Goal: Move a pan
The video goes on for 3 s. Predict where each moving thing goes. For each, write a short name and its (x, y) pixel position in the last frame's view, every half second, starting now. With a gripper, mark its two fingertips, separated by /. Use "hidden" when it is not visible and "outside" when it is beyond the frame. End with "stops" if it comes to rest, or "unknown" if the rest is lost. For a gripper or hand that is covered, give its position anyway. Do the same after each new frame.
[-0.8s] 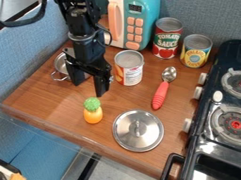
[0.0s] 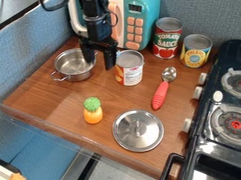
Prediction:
small steel pan: (75, 65) (74, 65) (73, 65) (68, 64) (54, 71) (43, 87) (39, 93)
black robot gripper: (90, 62)/(109, 69) (89, 65)/(105, 71) (85, 74)/(92, 77) (81, 70)/(86, 73) (69, 76)/(74, 78) (60, 92)/(65, 95) (57, 100)/(62, 103)

